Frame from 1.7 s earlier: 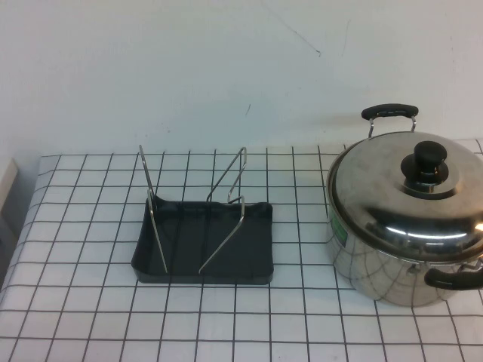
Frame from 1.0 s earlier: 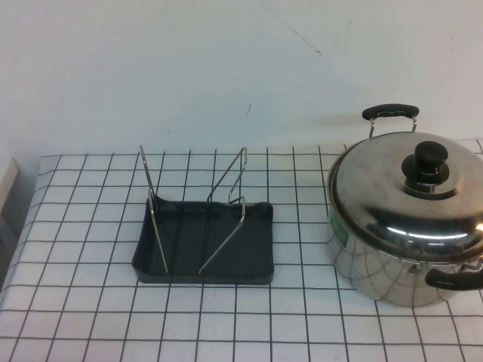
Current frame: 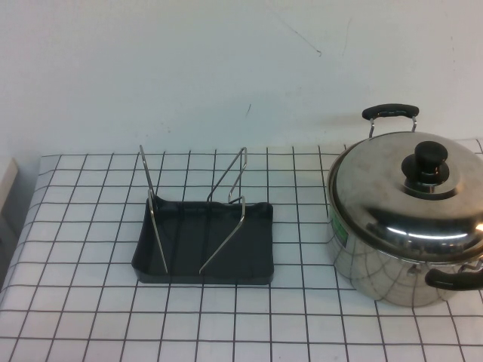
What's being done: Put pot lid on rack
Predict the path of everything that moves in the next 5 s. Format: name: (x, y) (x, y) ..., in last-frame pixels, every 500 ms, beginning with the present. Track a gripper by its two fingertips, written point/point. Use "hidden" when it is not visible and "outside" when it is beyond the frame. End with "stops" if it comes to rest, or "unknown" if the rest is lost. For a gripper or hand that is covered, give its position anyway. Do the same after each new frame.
steel pot lid with black knob: (420, 194) (420, 194) (420, 194) (420, 194) (420, 194) (422, 181) (427, 168) (429, 180) (432, 192) (430, 192) (422, 181)
robot's left gripper: outside outside outside outside outside outside outside outside outside (13, 352)/(13, 352) (140, 299)/(144, 296)
robot's right gripper: outside outside outside (418, 143)/(473, 127) (390, 153)/(440, 142) (403, 149)/(429, 144) (449, 94)/(481, 87) (442, 100)/(475, 84) (426, 131)/(455, 115) (425, 131)/(454, 116) (432, 105)/(461, 91)

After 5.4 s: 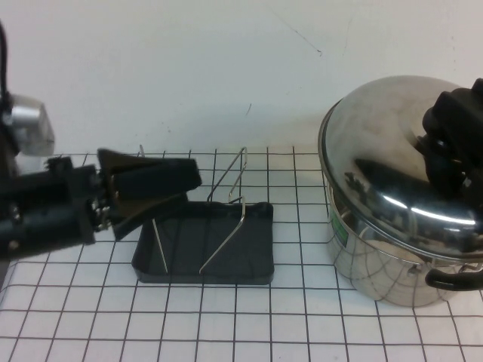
steel pot lid with black knob: (416, 167) (416, 155) (414, 146) (404, 119) (395, 125) (336, 112) (264, 102) (216, 141) (216, 173) (213, 183) (211, 193)
robot's left gripper: (192, 194)/(202, 173) (316, 157)/(338, 137) (376, 134)/(405, 114) (392, 119)/(402, 111) (394, 120)/(403, 113) (393, 122)/(398, 119) (262, 111)/(270, 111) (253, 160)/(261, 160) (244, 190)/(251, 193) (246, 201)/(254, 203) (235, 199)/(265, 209)
robot's right gripper: (441, 96)/(469, 85) (453, 80)/(481, 70) (455, 78)/(481, 69) (451, 84)/(479, 75) (450, 85)/(477, 77) (447, 79)/outside (467, 66)/outside (452, 79)/outside (437, 106)/(481, 85) stops

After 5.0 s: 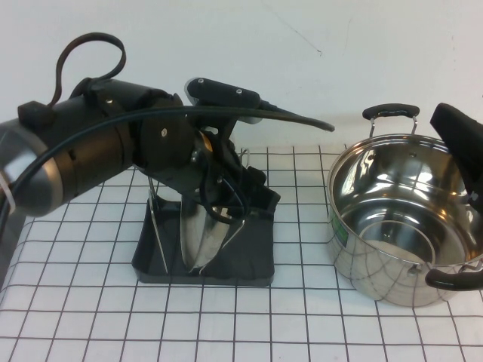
steel pot lid with black knob: (211, 193) (207, 192) (205, 189) stops
robot's left gripper: (235, 199)/(265, 209) (217, 212)/(251, 226) (201, 197)/(237, 212) (188, 195)/(225, 211) (156, 179)/(196, 195) (23, 192)/(25, 193) outside outside stops
robot's right gripper: (437, 107)/(481, 85) (436, 108)/(481, 87) (436, 109)/(481, 87) (432, 125)/(477, 106) (432, 127)/(477, 108) outside outside outside outside outside outside

